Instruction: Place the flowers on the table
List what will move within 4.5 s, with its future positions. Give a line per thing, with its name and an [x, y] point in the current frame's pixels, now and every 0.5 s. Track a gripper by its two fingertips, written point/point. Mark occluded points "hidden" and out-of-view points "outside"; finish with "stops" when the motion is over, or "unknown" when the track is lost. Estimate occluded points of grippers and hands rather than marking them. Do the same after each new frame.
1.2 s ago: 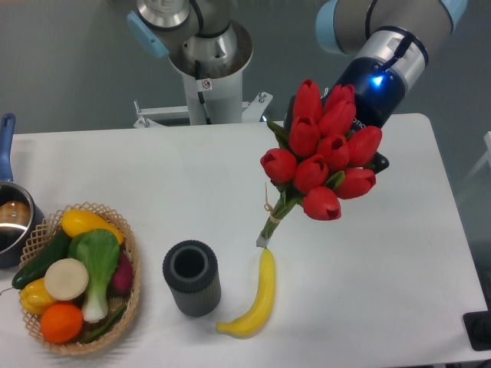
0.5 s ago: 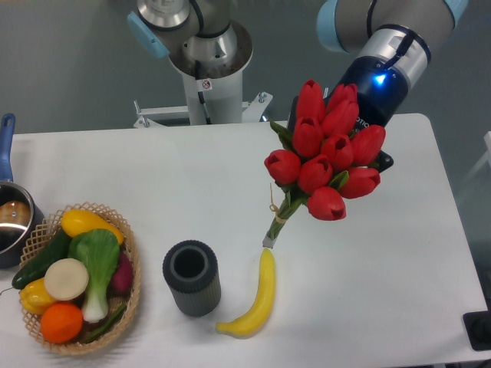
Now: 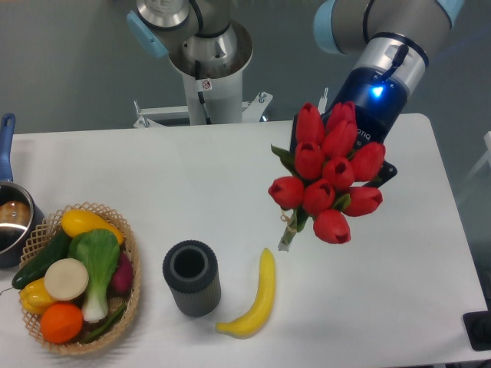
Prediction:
red tulip bouquet: [326, 175] [344, 183] [350, 193] [350, 208] [351, 229] [352, 244] [352, 251] stops
gripper: [320, 220]/[294, 205] [355, 219]/[328, 213] [362, 200]/[338, 198] [357, 203]/[337, 203] [359, 223]/[340, 223] [361, 240]/[343, 240] [361, 246]/[342, 246] [377, 243]/[336, 242] [400, 217]/[355, 218] [410, 191]/[370, 173]

